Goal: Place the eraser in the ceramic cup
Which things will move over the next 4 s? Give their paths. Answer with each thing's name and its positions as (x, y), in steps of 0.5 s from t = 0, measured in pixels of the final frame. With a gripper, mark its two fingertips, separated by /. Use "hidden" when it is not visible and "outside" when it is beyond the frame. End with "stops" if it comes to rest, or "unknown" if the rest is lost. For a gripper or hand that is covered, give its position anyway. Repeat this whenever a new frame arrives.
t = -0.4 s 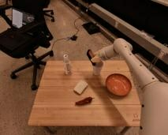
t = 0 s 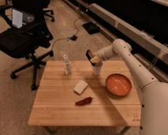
black eraser: (91, 58) (90, 59) (90, 60) (89, 61) (89, 61) (89, 61) (90, 58) (91, 59) (94, 64)
robot's right gripper: (92, 59)/(91, 61) (91, 59)/(90, 63) (91, 60)/(89, 64) (90, 61)/(89, 65) (90, 62)/(88, 65) (90, 62)/(89, 63) (92, 57)/(89, 63) (95, 55)/(90, 67) (96, 55)/(91, 67)

